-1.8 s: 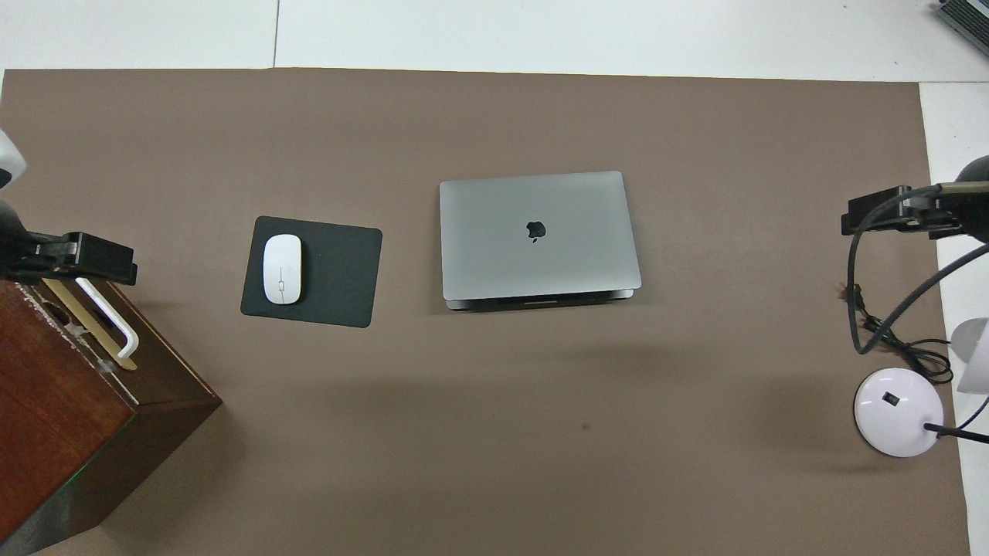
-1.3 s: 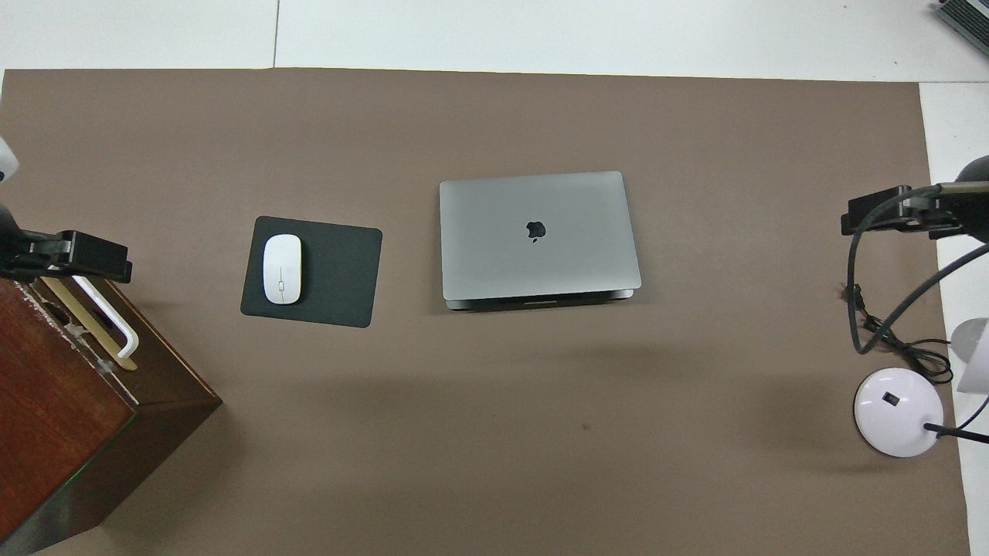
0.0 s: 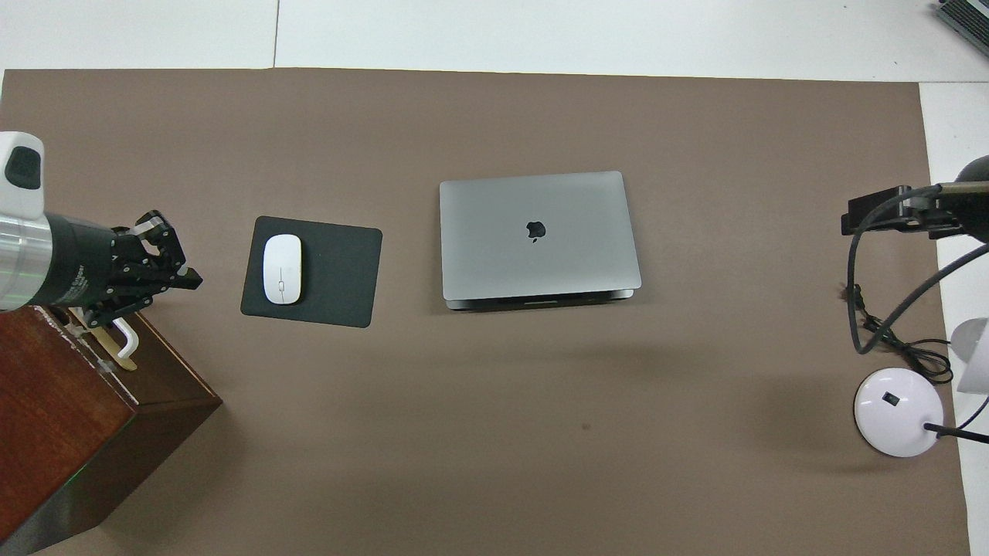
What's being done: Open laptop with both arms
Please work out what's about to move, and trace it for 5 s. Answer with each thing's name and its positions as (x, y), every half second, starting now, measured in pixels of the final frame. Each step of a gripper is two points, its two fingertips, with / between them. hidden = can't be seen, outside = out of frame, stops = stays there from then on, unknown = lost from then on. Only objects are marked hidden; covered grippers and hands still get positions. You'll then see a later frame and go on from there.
robot's left gripper: (199, 277)/(199, 278) (246, 280)/(246, 281) (294, 277)/(294, 277) (358, 294)/(358, 295) (378, 297)/(379, 297) (398, 299)/(398, 299) (418, 301)/(418, 302) (438, 299)/(438, 300) (449, 300)/(449, 300) (457, 303)/(458, 303) (458, 300)/(458, 300)
robot's right gripper: (928, 229)/(847, 225) (928, 229)/(846, 225) (925, 229)/(844, 225) (915, 228)/(834, 226) (859, 224)/(779, 234) (789, 210)/(714, 247) (719, 193)/(661, 252) (658, 197)/(618, 261) (616, 211)/(587, 272) (573, 239)/(553, 297) (560, 261)/(544, 317)

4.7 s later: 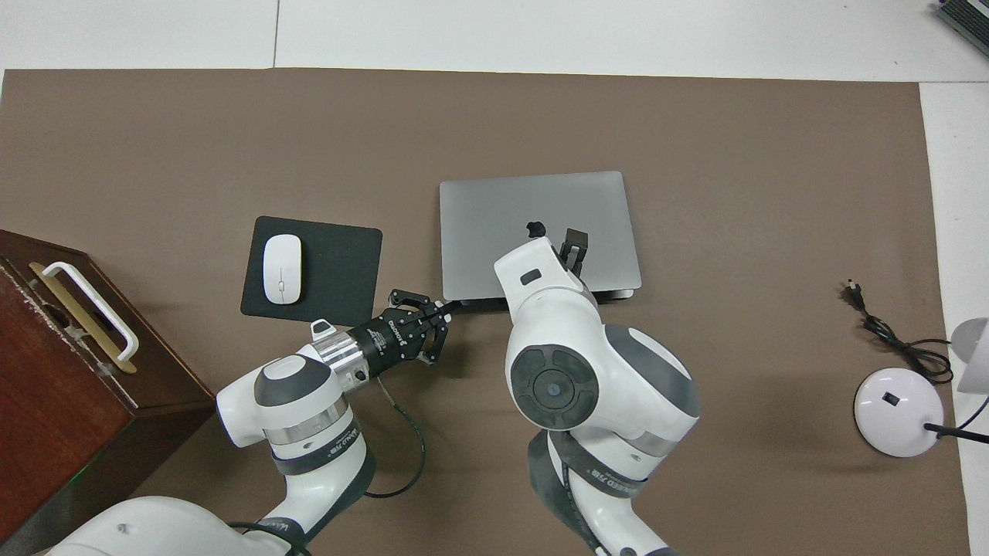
robot's right gripper: (567, 248)/(549, 305) (554, 266)/(540, 321) (543, 269)/(531, 322) (545, 263)/(534, 316) (549, 250)/(537, 303) (546, 242)/(534, 296) (542, 240)/(531, 294) (539, 234)/(529, 287) (540, 227)/(529, 282) (538, 217)/(529, 273) (540, 205)/(529, 262)

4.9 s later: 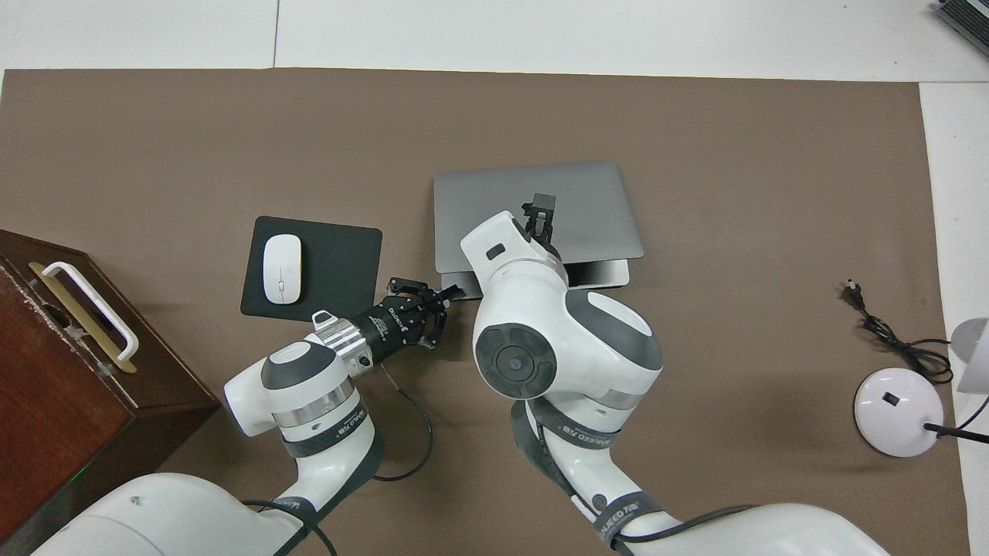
robot's right gripper: (539, 210)/(528, 266) (542, 194)/(531, 252) (545, 178)/(533, 237) (546, 160)/(533, 220) (547, 142)/(535, 204) (550, 128)/(537, 191) (553, 109)/(540, 173) (553, 90)/(541, 156) (554, 79)/(541, 145) (553, 64)/(541, 132) (558, 62)/(546, 129)

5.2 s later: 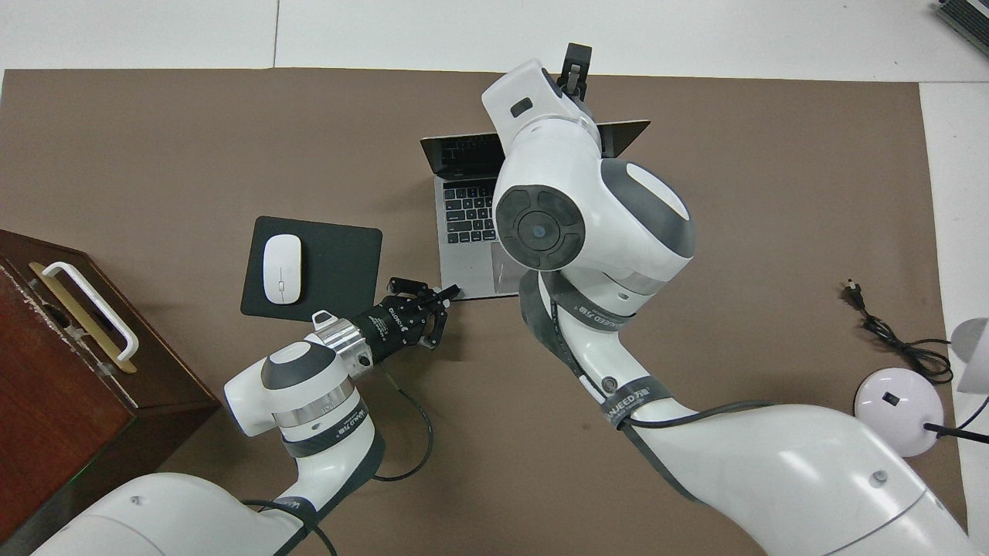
robot's left gripper: (455, 285)/(456, 286) (455, 285)/(456, 286) (455, 285)/(455, 285) (445, 273)/(445, 273) (435, 238)/(435, 239) (409, 210)/(409, 210) (355, 176)/(355, 177) (288, 148)/(287, 148) (214, 160)/(213, 161) (174, 192)/(173, 192) (106, 248)/(105, 248)
robot's right gripper: (577, 66)/(560, 132) (603, 83)/(576, 150) (636, 94)/(598, 162) (705, 98)/(649, 166) (783, 107)/(710, 165) (845, 122)/(762, 164) (885, 145)/(800, 170) (898, 178)/(812, 188) (915, 203)/(829, 208) (913, 221)/(830, 224) (904, 235)/(823, 238)

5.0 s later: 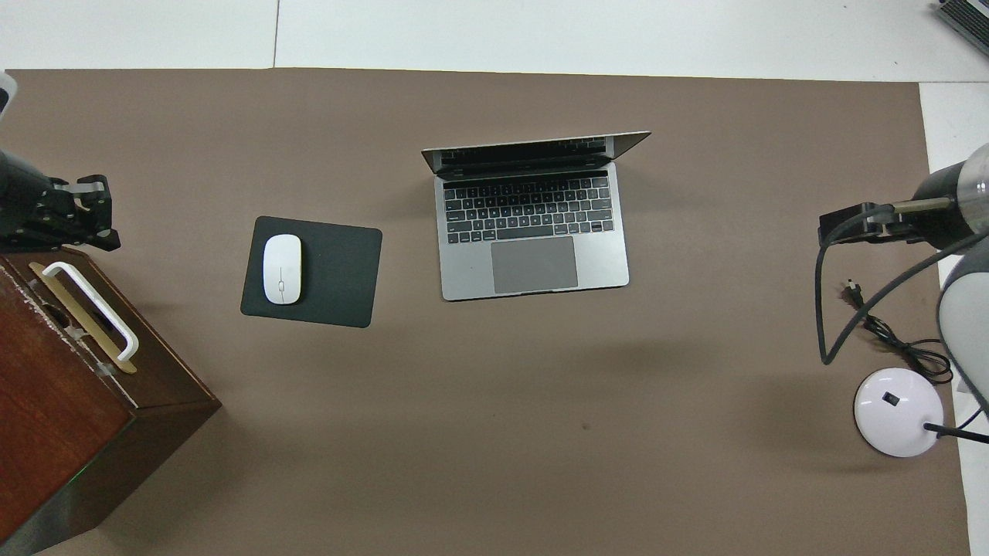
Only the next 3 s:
robot's left gripper: (106, 248)/(105, 248) (87, 268)/(70, 276) (122, 242)/(48, 274) (115, 239)/(35, 256) (101, 246)/(18, 248) (102, 239)/(18, 241) (134, 237)/(50, 234)
robot's right gripper: (904, 235)/(823, 238) (897, 240)/(818, 243) (900, 215)/(821, 215) (927, 214)/(843, 214) (937, 249)/(854, 247) stops

